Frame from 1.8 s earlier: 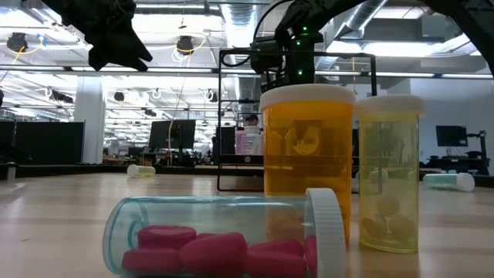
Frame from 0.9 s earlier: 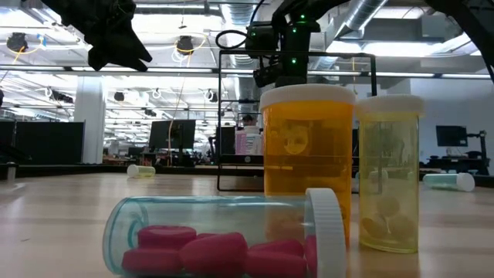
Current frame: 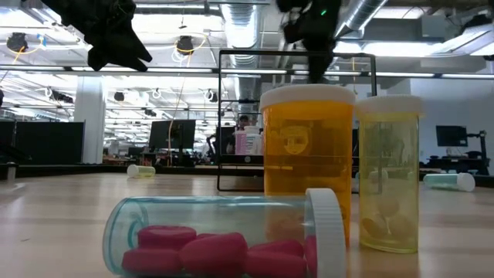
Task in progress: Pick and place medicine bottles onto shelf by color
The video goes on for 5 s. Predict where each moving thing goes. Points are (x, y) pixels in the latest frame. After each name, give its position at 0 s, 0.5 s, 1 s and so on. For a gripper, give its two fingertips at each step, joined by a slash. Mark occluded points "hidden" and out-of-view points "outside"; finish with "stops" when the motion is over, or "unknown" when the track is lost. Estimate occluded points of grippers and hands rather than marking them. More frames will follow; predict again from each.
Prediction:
robot's left gripper: (147, 70)/(151, 62) (146, 71)/(150, 63) (145, 72)/(149, 64) (144, 72)/(149, 64) (144, 72)/(149, 63) (137, 79)/(142, 70) stops
robot's right gripper: (317, 79)/(321, 83) (418, 91)/(427, 93) outside outside outside outside outside outside outside outside (408, 105)/(414, 107)

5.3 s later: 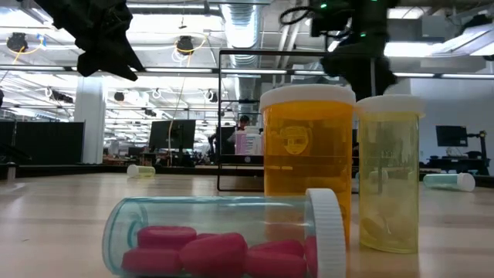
robot's right gripper: (361, 116)/(367, 118) (307, 117)/(312, 119) (278, 127)/(281, 128) (271, 129)/(273, 130) (270, 138)/(271, 138) (267, 138)/(269, 138) (281, 121)/(281, 123) (331, 100)/(330, 104) (412, 109)/(408, 112) (457, 139)/(436, 139) (453, 163)/(447, 160)

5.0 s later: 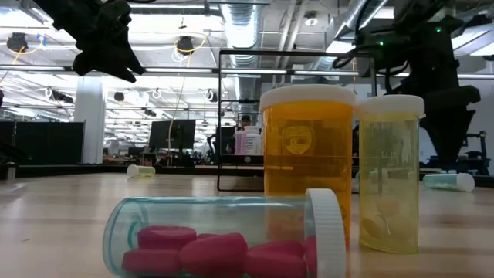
small teal pill bottle with white cap: (448, 181) (448, 181) (447, 181) (437, 181) (404, 165) (385, 147) (386, 151) (390, 157) (392, 168) stops
robot's left gripper: (136, 81)/(142, 74) (135, 82)/(141, 76) (135, 82)/(141, 75) (130, 86)/(135, 80) stops
robot's right gripper: (453, 163)/(447, 160) (443, 180)/(442, 177) (436, 191)/(446, 188) (417, 190)/(439, 191) (388, 163)/(406, 166) (384, 139)/(377, 139) (390, 147)/(375, 145) (393, 154)/(379, 153) (395, 171)/(380, 169) (401, 175)/(386, 174) (395, 177)/(385, 174)

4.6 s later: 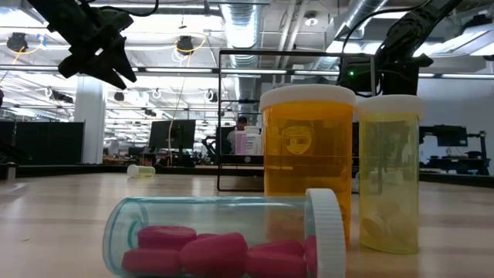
small teal pill bottle with white cap: (393, 171) (391, 166) (389, 161) (390, 162) (394, 171) (390, 170) (376, 153) hidden (307, 65) (271, 47) (253, 40)
robot's left gripper: (126, 88)/(135, 82) (126, 88)/(135, 82) (126, 88)/(134, 83) (126, 88)/(134, 83) (126, 88)/(134, 83) (126, 88)/(134, 83) (129, 85)/(137, 80) (164, 52)/(168, 44) (204, 52)/(208, 43) (225, 26)/(225, 19) (224, 26)/(224, 19)
robot's right gripper: (400, 176)/(385, 173) (393, 175)/(385, 173) (392, 155)/(382, 154) (397, 168)/(381, 165) (399, 183)/(382, 178) (392, 185)/(387, 183) (373, 170)/(372, 170) (341, 120)/(342, 119) (310, 63)/(312, 62) (272, 55)/(274, 54) (239, 53)/(241, 52)

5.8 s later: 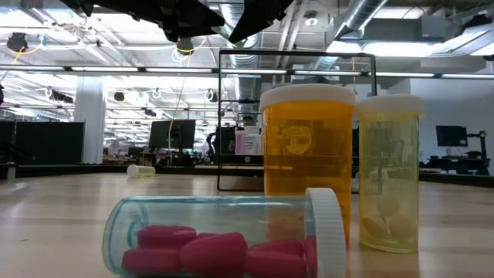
small teal pill bottle with white cap: (232, 34) (234, 34) (234, 35) (238, 60) (245, 106) (241, 133) (241, 139) stops
robot's left gripper: (221, 30)/(224, 23) (223, 25)/(224, 21) (223, 25)/(224, 21) (236, 61)/(239, 57) (244, 102)/(247, 100) (236, 125)/(241, 125) (239, 130)/(244, 129) stops
robot's right gripper: (232, 41)/(234, 40) (232, 41)/(234, 39) (250, 37)/(253, 35) (317, 39)/(322, 41) (351, 63)/(354, 61) (359, 76)/(363, 75) (356, 81)/(360, 79) stops

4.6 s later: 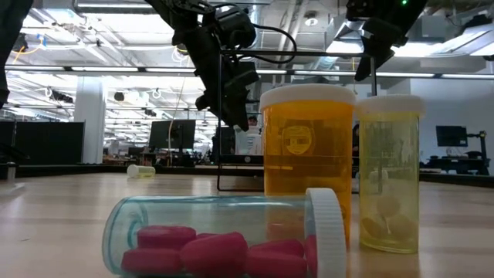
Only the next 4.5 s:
robot's left gripper: (239, 130)/(245, 129) (238, 131)/(243, 130) (239, 131)/(244, 130) (238, 132)/(244, 131) (239, 132)/(245, 131) (241, 132)/(248, 131) (237, 114)/(244, 112) (162, 121)/(169, 121) (141, 154)/(150, 156) (136, 165)/(146, 167)

